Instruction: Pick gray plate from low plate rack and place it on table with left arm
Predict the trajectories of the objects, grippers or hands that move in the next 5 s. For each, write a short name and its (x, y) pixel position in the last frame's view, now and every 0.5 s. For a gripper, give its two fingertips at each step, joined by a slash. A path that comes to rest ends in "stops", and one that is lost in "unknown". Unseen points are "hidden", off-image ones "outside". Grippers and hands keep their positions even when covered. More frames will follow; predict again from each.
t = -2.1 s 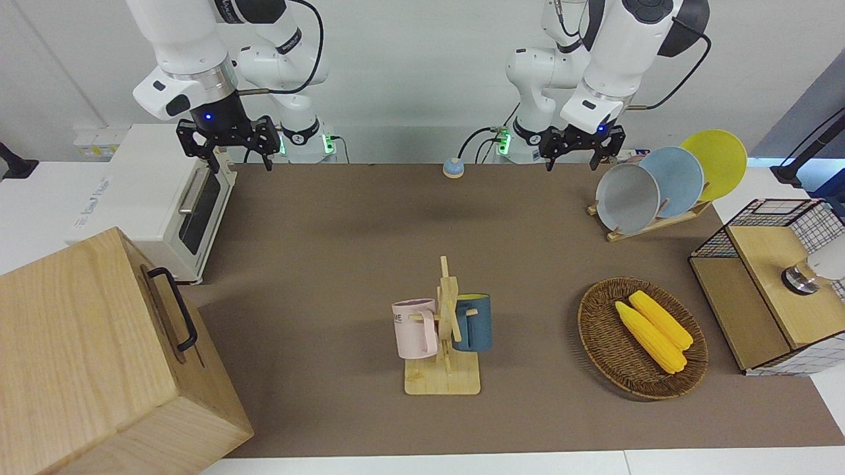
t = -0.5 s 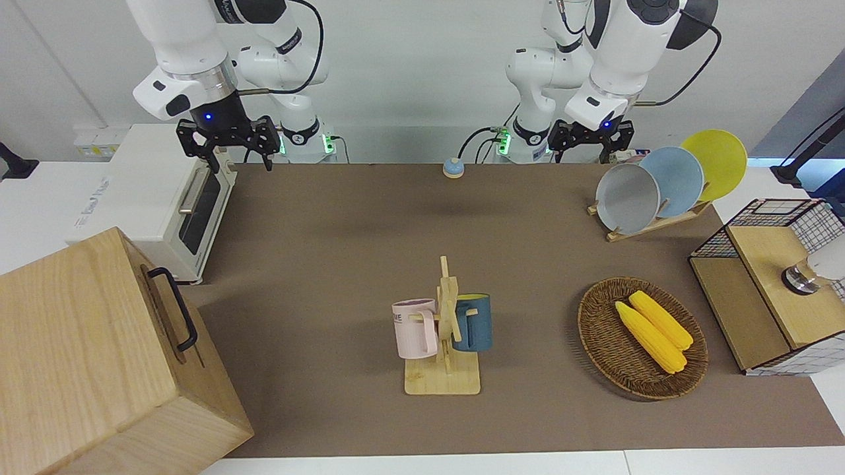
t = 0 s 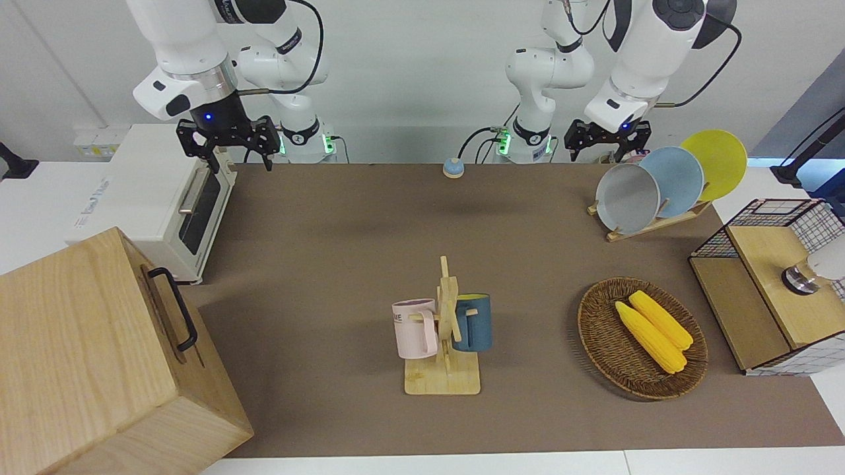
gray plate: (627, 198) (627, 198) (627, 198) (627, 198) (627, 198) (626, 198) (628, 196) (632, 188) (638, 165) (618, 154) (595, 152)
robot's left gripper: (625, 155)/(663, 156) (635, 158)/(674, 158) (638, 175)/(675, 174) (630, 188)/(665, 188) (626, 193)/(658, 193) (635, 196)/(646, 195) (640, 195)/(643, 195) (645, 186)/(649, 186) (654, 160)/(658, 160) (631, 151)/(635, 151) (599, 152)/(602, 153)

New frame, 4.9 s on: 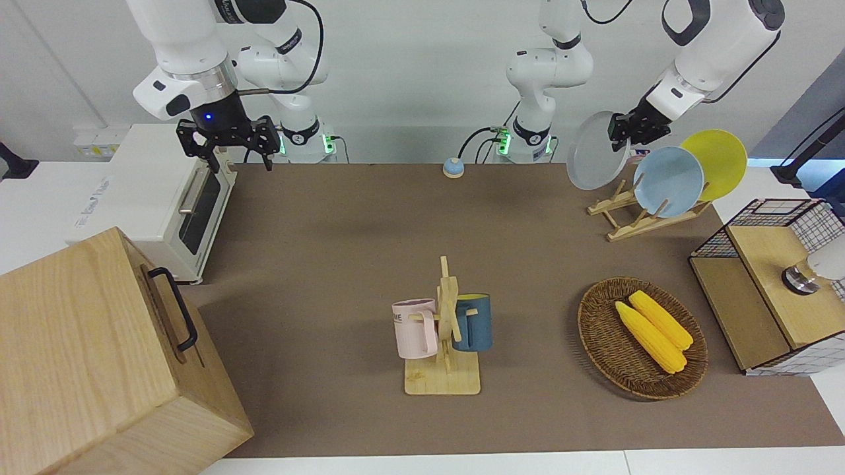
gray plate: (598, 150) (577, 166) (557, 181) (537, 196) (535, 203) (537, 204) (535, 207) (531, 214) stops
robot's left gripper: (604, 151)/(607, 151) (574, 168)/(577, 169) (562, 185)/(565, 187) (552, 198)/(554, 200) (550, 206)/(552, 207) (551, 209)/(553, 210) (540, 207)/(561, 216) (552, 206)/(580, 217) (573, 178)/(609, 183) (585, 150)/(623, 155) (596, 148)/(636, 151)

